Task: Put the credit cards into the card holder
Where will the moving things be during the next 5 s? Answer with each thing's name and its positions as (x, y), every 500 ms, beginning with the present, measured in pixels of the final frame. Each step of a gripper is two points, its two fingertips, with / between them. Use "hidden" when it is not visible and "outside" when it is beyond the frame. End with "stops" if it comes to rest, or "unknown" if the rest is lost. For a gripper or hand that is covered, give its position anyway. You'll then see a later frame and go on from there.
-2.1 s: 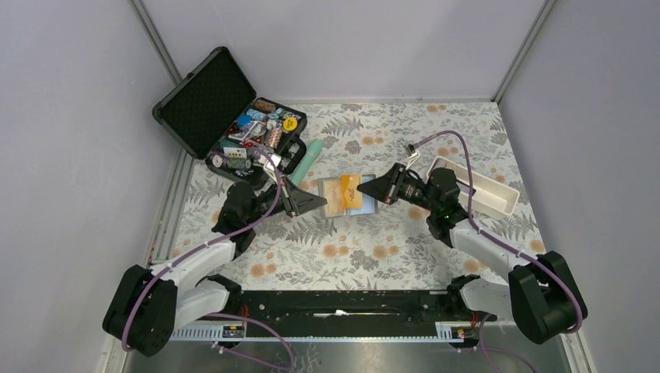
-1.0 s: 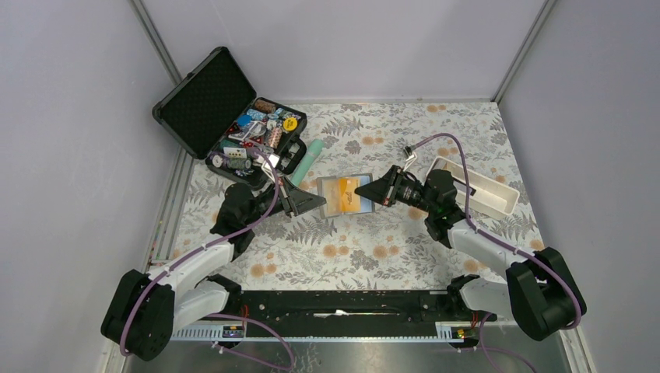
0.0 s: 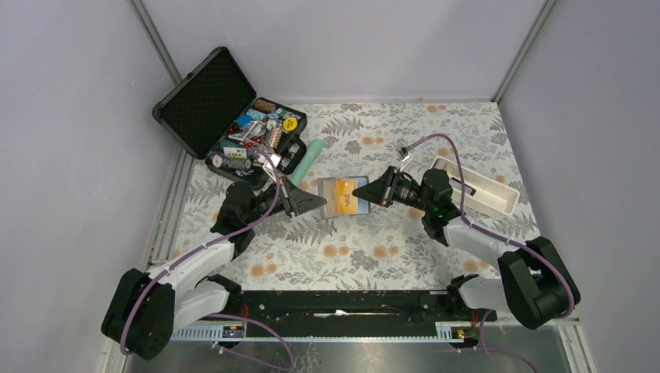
grey card holder with blue sleeves: (344, 197) (341, 206) (342, 220) stops
orange credit card: (347, 198) (347, 209) (353, 217) (353, 219) (349, 219) (345, 218) (343, 218) (342, 218) (341, 220) stops
robot's left gripper: (326, 199)/(326, 199) (326, 207)/(326, 207) (325, 220)/(325, 220) (317, 226)/(321, 224) stops
robot's right gripper: (353, 191)/(353, 191) (352, 204)/(352, 204) (357, 211)/(357, 211) (357, 214)/(357, 214) (353, 213)/(353, 213) (349, 213)/(349, 213) (348, 213)/(348, 213) (347, 212)/(347, 212) (346, 215)/(346, 215) stops

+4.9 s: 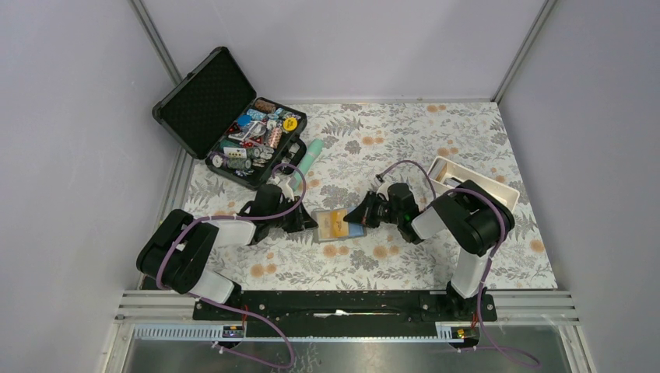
robot's left gripper: (314, 225)/(317, 224) (314, 225)/(317, 224) (314, 225)/(318, 224) (314, 225)/(318, 224) (314, 225)/(318, 224) (314, 225)/(319, 224) (314, 225)/(319, 224) (315, 225)/(319, 224) (319, 224)/(324, 223) (326, 226)/(330, 225) (327, 227)/(331, 226)
robot's right gripper: (344, 218)/(344, 218) (342, 218)/(342, 218) (339, 218)/(339, 218) (336, 218)/(337, 218) (332, 218)/(335, 219) (328, 218)/(336, 219) (333, 218)/(344, 219) (342, 218)/(354, 217) (346, 221)/(357, 220) (345, 223)/(354, 223) (344, 226)/(352, 225)

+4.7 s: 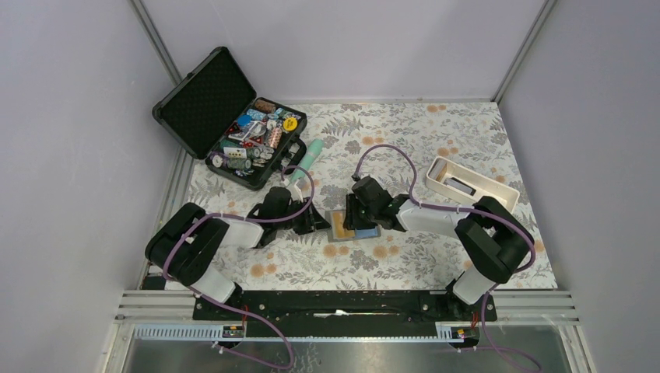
robot's left gripper: (327, 226)/(331, 225) (327, 228)/(331, 227) (327, 228)/(331, 227) (323, 226)/(330, 225) (299, 210)/(322, 207) (243, 171)/(270, 162) (222, 175)/(253, 166) stops
robot's right gripper: (345, 225)/(353, 224) (342, 226)/(350, 226) (339, 227)/(347, 227) (339, 224)/(353, 223) (369, 193)/(397, 193) (425, 164)/(451, 173) (423, 157)/(446, 165) (426, 164)/(448, 171) (429, 169)/(442, 173) (430, 169)/(443, 173) (433, 162)/(443, 165)

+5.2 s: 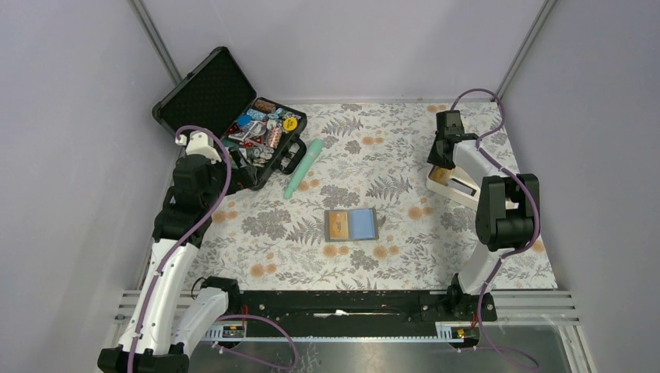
robot's right gripper: (435, 163)/(441, 165) (437, 163)/(438, 163) (439, 161)/(442, 162) (435, 165)/(457, 172) (426, 166)/(448, 174) (428, 167)/(441, 172) (429, 167)/(441, 171) (429, 163)/(443, 168) (426, 162)/(447, 169) (424, 166)/(444, 173) (422, 163)/(441, 170)

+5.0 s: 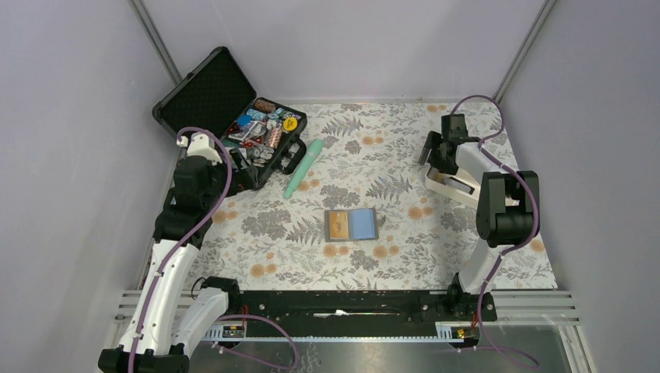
orange credit card: (440, 173) (438, 171) (438, 170) (438, 170) (438, 170) (438, 171) (436, 170) (436, 170) (436, 168) (433, 167) (399, 176)
robot's left gripper: (224, 177)/(254, 169) (224, 177)/(254, 169) (224, 177)/(255, 169) (224, 177)/(255, 169) (224, 177)/(254, 169) (224, 177)/(254, 169) (224, 177)/(254, 169) (224, 177)/(254, 169) (225, 177)/(255, 169) (267, 190)/(290, 183) (336, 197)/(356, 196)
robot's right gripper: (422, 163)/(441, 170) (425, 161)/(440, 166) (429, 159)/(437, 162) (430, 155)/(446, 160) (428, 160)/(451, 167) (426, 167)/(449, 175) (426, 169)/(444, 175) (429, 166)/(445, 171) (430, 164)/(445, 170) (429, 160)/(445, 166) (384, 177)/(398, 182)

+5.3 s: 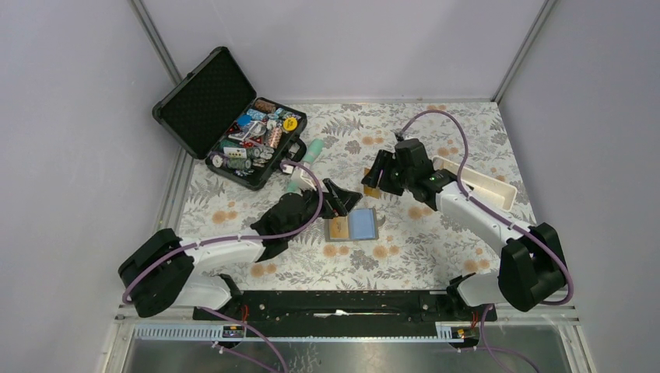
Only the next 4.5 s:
orange credit card: (372, 182) (360, 185) (356, 185) (345, 185) (333, 186) (334, 187) (335, 189) (337, 201) (338, 212) (339, 223)
robot's left gripper: (342, 195)/(360, 193) (350, 193)/(360, 191) (356, 193)/(356, 193) (341, 193)/(341, 193) (327, 191)/(328, 191) (333, 197)/(333, 197) (330, 201)/(337, 201) (335, 201)/(336, 201) (334, 205)/(334, 205) (337, 224)/(338, 223)
robot's right gripper: (364, 181)/(378, 185) (351, 184)/(365, 188) (349, 184)/(364, 187) (357, 169)/(378, 173) (351, 173)/(356, 175) (341, 183)/(341, 183) (341, 184)/(341, 184) (343, 195)/(343, 195) (355, 186)/(367, 187) (376, 211)/(391, 212)

